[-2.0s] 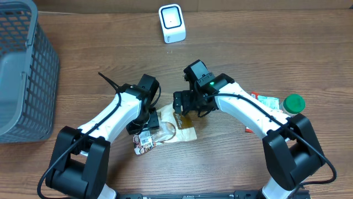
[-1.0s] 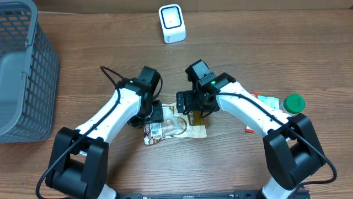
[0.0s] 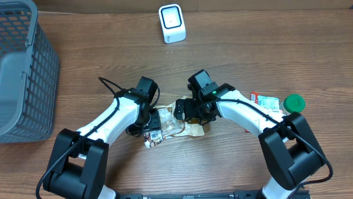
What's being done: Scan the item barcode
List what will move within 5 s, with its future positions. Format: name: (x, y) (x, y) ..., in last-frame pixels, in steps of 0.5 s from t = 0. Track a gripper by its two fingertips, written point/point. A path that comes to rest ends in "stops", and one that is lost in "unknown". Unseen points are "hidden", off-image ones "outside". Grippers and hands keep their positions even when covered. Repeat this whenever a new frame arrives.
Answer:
beige and brown snack pouch: (173, 122) (170, 123) (168, 122) (165, 121) (163, 120) (162, 121) (162, 121) (163, 121) (162, 121) (166, 91) (167, 56)
robot's left gripper: (142, 131)/(156, 128) (141, 132)/(156, 129) (141, 132)/(156, 129) (138, 132)/(156, 128) (127, 110)/(146, 103) (108, 108)/(127, 98) (95, 106)/(120, 99) stops
robot's right gripper: (175, 116)/(198, 116) (168, 115)/(185, 117) (167, 120)/(178, 122) (170, 121)/(176, 122) (169, 122)/(173, 123) (169, 123)/(173, 123) (169, 123)/(173, 123) (169, 123)/(173, 124) (169, 123)/(173, 123) (171, 108)/(176, 107) (181, 65)/(187, 63)

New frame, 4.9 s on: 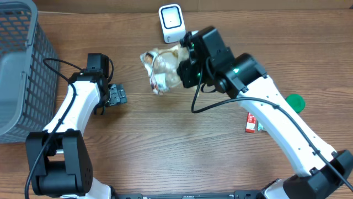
beige and brown snack pouch: (168, 67) (163, 10) (159, 1) hidden (178, 3) (176, 4) (172, 8) (168, 8) (169, 9) (178, 10) (196, 31)
robot's right gripper: (180, 73)/(186, 71) (179, 17)/(186, 14) (169, 3)/outside (170, 0)/outside (177, 5)/(181, 2) (176, 11)/(180, 7) (172, 20)/(176, 16) (168, 17)/(172, 14) (167, 20)/(172, 17) (170, 13)/(176, 11) (207, 59)/(212, 57)

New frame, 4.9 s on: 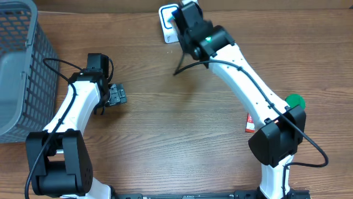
beige and brown snack pouch: (186, 12) (231, 89) (249, 92) (250, 97) (245, 98) (246, 98) (255, 104) (258, 109) (255, 110) (251, 111) (250, 112)
robot's right gripper: (198, 44)/(204, 42) (242, 81)/(248, 80) (257, 85)/(264, 86) (256, 93)/(273, 93) (254, 87)/(273, 88) (222, 76)/(234, 80) (208, 107)/(221, 107) (224, 108)/(239, 108) (217, 95)/(239, 95) (215, 93)/(239, 93) (213, 88)/(238, 89)

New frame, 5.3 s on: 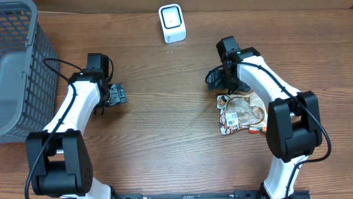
robot's right gripper: (213, 88)/(237, 88) (216, 71)/(243, 72) (241, 57)/(275, 59) (279, 95)/(317, 94) (274, 112)/(308, 112) (266, 112)/(296, 109) (261, 107)/(290, 102) (258, 108)/(286, 103) (254, 108)/(281, 104) (242, 115)/(271, 110) (241, 116)/(270, 110)

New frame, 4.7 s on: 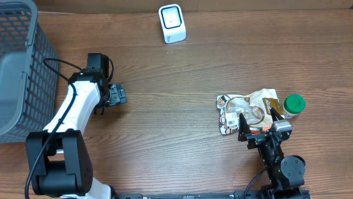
robot's left gripper: (94, 106)/(119, 99) (94, 106)/(119, 99) (94, 106)/(119, 99) (94, 106)/(119, 99) (94, 106)/(119, 99) (77, 90)/(107, 80) (64, 91)/(97, 79) (68, 109)/(100, 98) (81, 136)/(109, 126) (79, 115)/(108, 108) (87, 113)/(115, 109)

